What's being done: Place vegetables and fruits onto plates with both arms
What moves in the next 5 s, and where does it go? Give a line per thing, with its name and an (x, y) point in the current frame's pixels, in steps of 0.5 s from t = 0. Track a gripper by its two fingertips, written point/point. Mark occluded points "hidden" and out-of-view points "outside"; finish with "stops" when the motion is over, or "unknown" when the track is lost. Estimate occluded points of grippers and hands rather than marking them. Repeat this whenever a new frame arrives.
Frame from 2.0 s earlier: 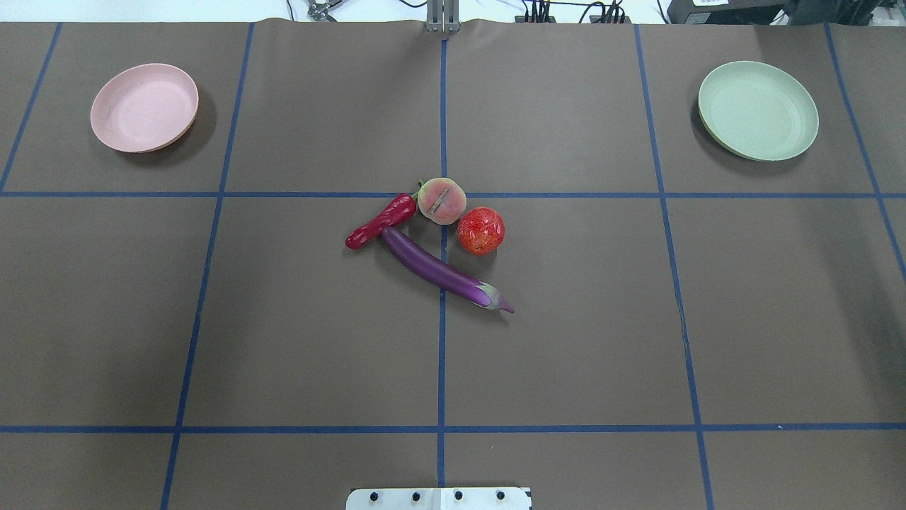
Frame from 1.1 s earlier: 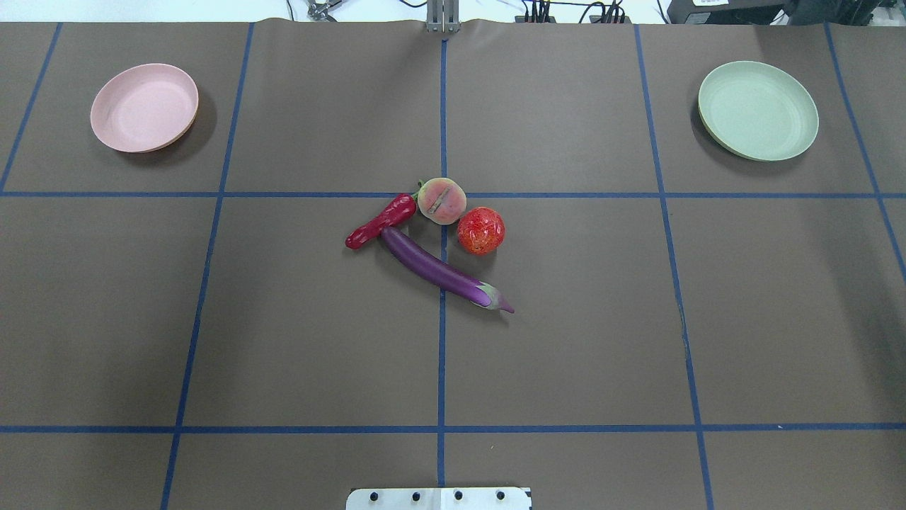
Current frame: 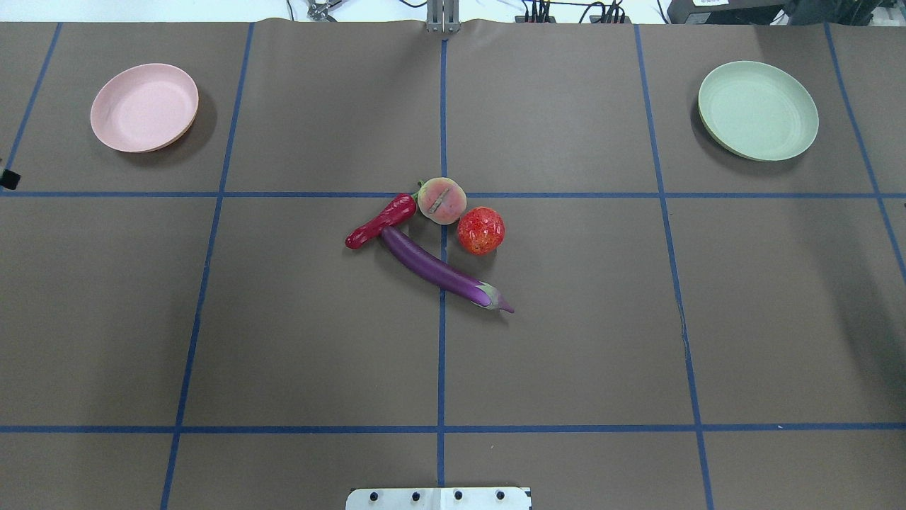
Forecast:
red chili pepper: (382, 221) (382, 221) (382, 221) (382, 221) (382, 221) (382, 221) (382, 220) (381, 220) (282, 174) (147, 112) (136, 106)
robot's left gripper: outside/(16, 183) (159, 178)/(208, 188) (303, 190)/(347, 206) (365, 195)/(406, 214) (372, 192)/(410, 213) (369, 201)/(406, 221) (371, 203)/(407, 223) (381, 209)/(403, 220) (327, 138)/(344, 144) (147, 94)/(167, 96) (95, 110)/(116, 110)
robot's right gripper: outside (865, 216)/(904, 208) (831, 213)/(870, 205) (821, 212)/(859, 204) (819, 213)/(858, 205) (820, 213)/(858, 205) (820, 214)/(859, 206) (820, 214)/(859, 207) (811, 208)/(850, 201) (768, 199)/(808, 194) (637, 196)/(684, 198)

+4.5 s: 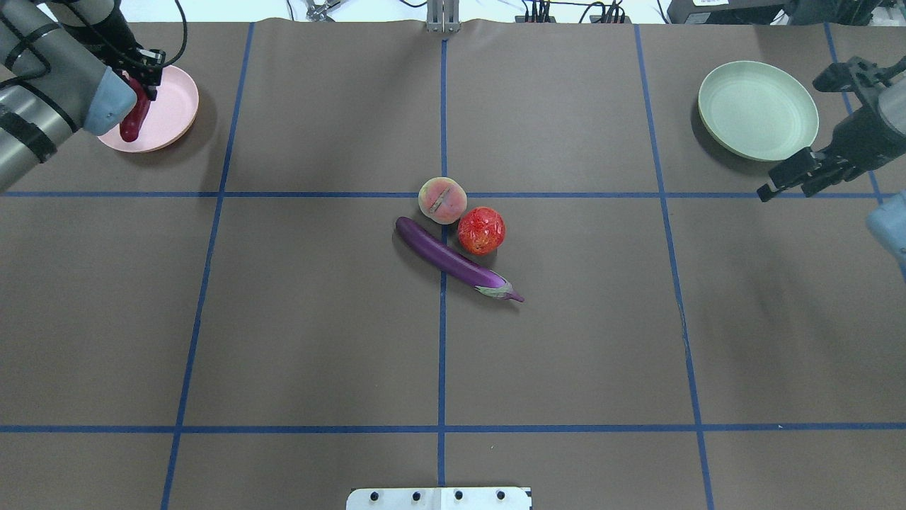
red pomegranate: (481, 231) (481, 231) (481, 231) (481, 231) (481, 231) (481, 231) (480, 231) (479, 228) (516, 176) (573, 127) (680, 83)
robot's left gripper: (137, 96)/(157, 98) (97, 110)/(117, 109) (104, 100)/(136, 96) (106, 86)/(157, 77) (113, 83)/(165, 74) (115, 81)/(167, 72) (116, 82)/(167, 74) (117, 83)/(169, 74) (142, 84)/(193, 74) (248, 119)/(294, 98) (358, 175)/(398, 140)
robot's right gripper: (758, 197)/(799, 193) (625, 198)/(673, 201) (540, 222)/(592, 225) (489, 224)/(542, 228) (464, 223)/(515, 227) (463, 224)/(512, 228) (461, 227)/(509, 232) (457, 229)/(500, 235) (464, 202)/(504, 210) (557, 111)/(597, 123) (664, 76)/(704, 85)

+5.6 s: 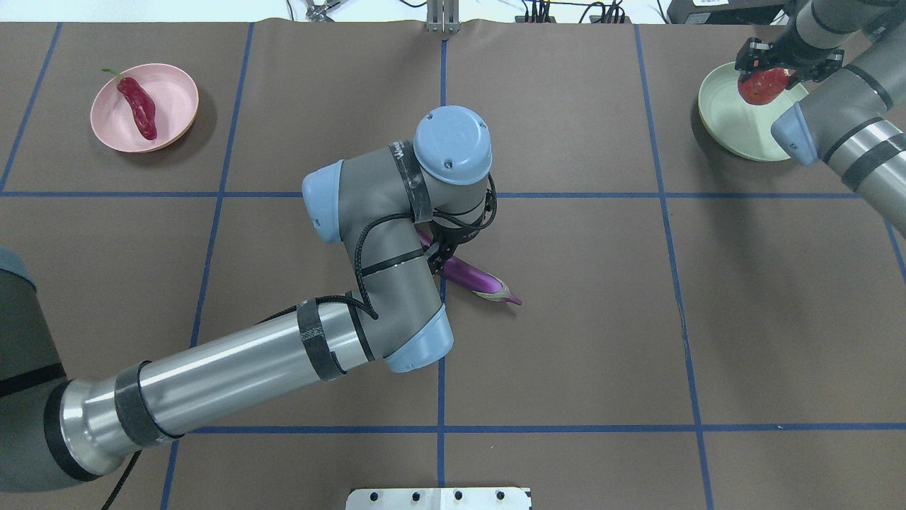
purple eggplant: (453, 264) (453, 264) (454, 264) (424, 252) (357, 222) (268, 126) (203, 86) (158, 67) (146, 69) (154, 76) (160, 75)
red pomegranate: (763, 81) (782, 101) (794, 110) (801, 115) (801, 115) (801, 115) (801, 115) (801, 115) hidden (801, 115) (801, 115)
robot's left gripper: (437, 263)/(472, 225) (445, 291)/(475, 252) (450, 292)/(471, 262) (452, 268)/(464, 252) (354, 233)/(371, 217) (266, 143)/(282, 129) (200, 89)/(216, 79) (150, 80)/(168, 74) (126, 82)/(158, 72) (120, 70)/(168, 53) (129, 62)/(175, 43)
robot's right gripper: (741, 79)/(782, 85) (760, 94)/(809, 101) (759, 86)/(810, 93) (744, 73)/(794, 82) (700, 77)/(747, 91) (645, 103)/(691, 125) (616, 124)/(662, 150) (608, 147)/(654, 174) (580, 176)/(626, 200) (507, 207)/(553, 233) (455, 208)/(498, 240)

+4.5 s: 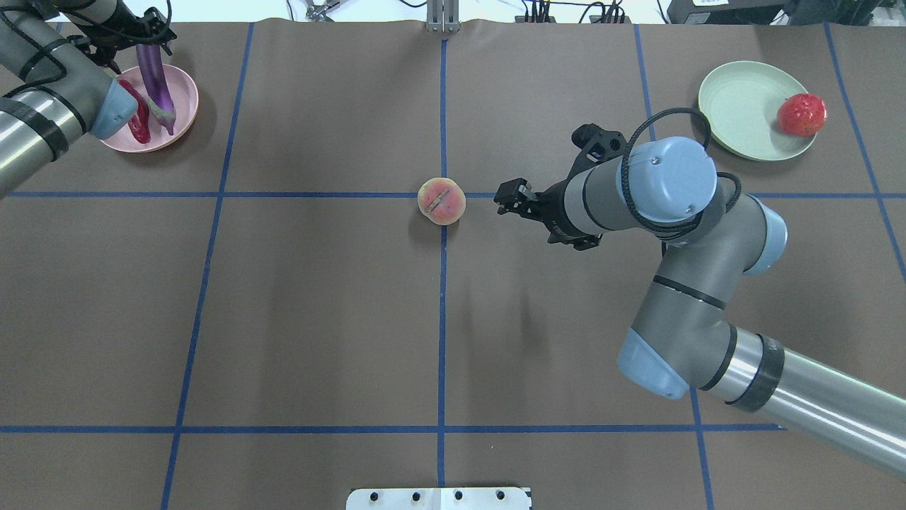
pink-yellow peach: (442, 201) (442, 201) (442, 201) (442, 201) (442, 201) (442, 201) (442, 201) (441, 201) (444, 186) (483, 146) (599, 105)
robot's left gripper: (121, 69)/(168, 52) (129, 62)/(176, 43) (133, 63)/(179, 43) (140, 65)/(186, 44) (144, 68)/(189, 46) (147, 68)/(192, 47) (148, 68)/(193, 46) (145, 72)/(190, 49) (145, 73)/(190, 51) (149, 69)/(194, 46) (131, 79)/(183, 63)
robot's right gripper: (502, 209)/(548, 235) (450, 206)/(493, 239) (426, 192)/(465, 228) (426, 187)/(462, 224) (427, 182)/(461, 220) (426, 181)/(459, 219) (429, 183)/(462, 221) (426, 183)/(458, 220) (424, 180)/(453, 213) (461, 127)/(492, 160) (586, 91)/(623, 116)

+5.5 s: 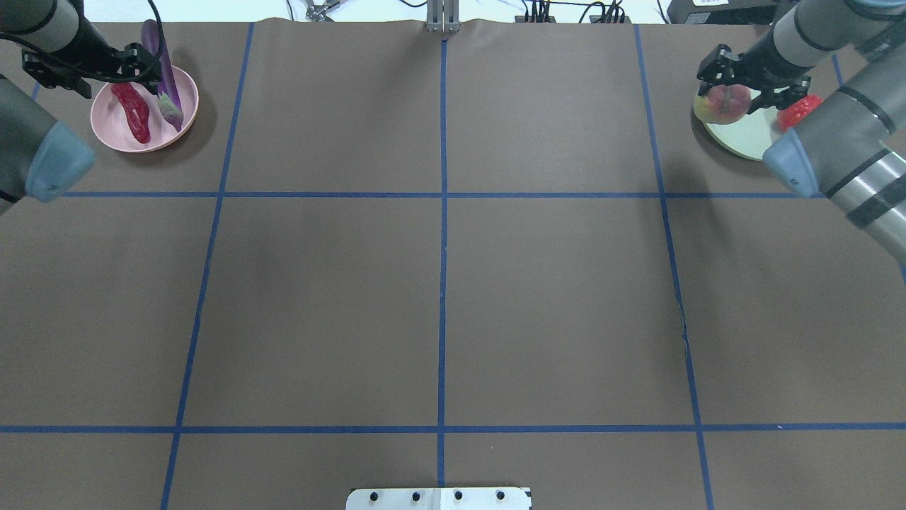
pink-yellow peach: (722, 101) (746, 106) (770, 112) (757, 117) (755, 128) stops
robot's left gripper: (92, 94)/(153, 91) (48, 120)/(110, 125) outside/(33, 180) outside outside outside outside outside outside outside outside
robot's right gripper: (700, 94)/(743, 110) (769, 111)/(814, 119) (758, 113)/(802, 121) (734, 115)/(778, 122) (731, 118)/(780, 125) (788, 123)/(837, 131) (883, 161)/outside outside outside outside outside

